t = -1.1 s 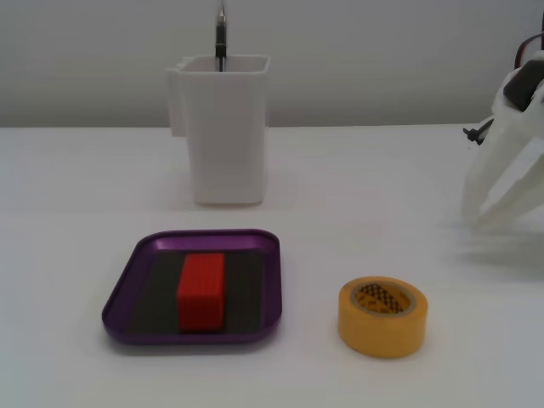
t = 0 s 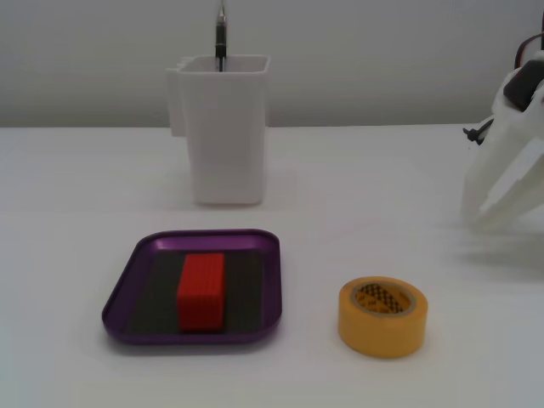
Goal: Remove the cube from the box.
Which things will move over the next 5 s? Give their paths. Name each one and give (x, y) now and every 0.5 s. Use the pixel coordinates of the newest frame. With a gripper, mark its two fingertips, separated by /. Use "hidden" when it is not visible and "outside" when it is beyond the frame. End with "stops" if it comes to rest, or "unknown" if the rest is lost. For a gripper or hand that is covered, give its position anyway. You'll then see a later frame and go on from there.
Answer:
red block: (201, 292) (201, 292) (201, 292) (200, 291) (195, 291) (191, 291) (194, 288) (232, 194) (290, 41) (360, 137) (377, 189)
white robot gripper: (467, 224)/(474, 232) (438, 183)/(456, 195) (409, 141)/(438, 159) (358, 137)/(398, 158) (272, 192)/(325, 211) (186, 247)/(252, 264) (161, 276)/(221, 289) (196, 192)/(257, 202) (244, 43)/(321, 52) (321, 139)/(383, 134) (336, 155)/(392, 156)

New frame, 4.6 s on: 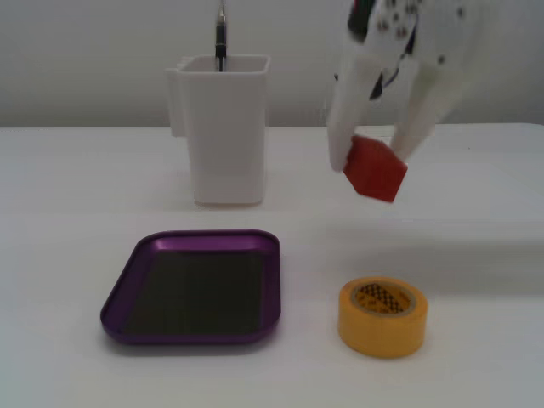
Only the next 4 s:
red block: (375, 168) (378, 194) (380, 220) (382, 241) stops
white robot gripper: (337, 170)/(395, 161) (336, 151)/(391, 155) (335, 132)/(387, 148) (345, 122)/(394, 147) (399, 143)/(444, 174) (439, 166)/(476, 197) (456, 191)/(483, 214) (473, 216)/(490, 232) (484, 231)/(495, 242)

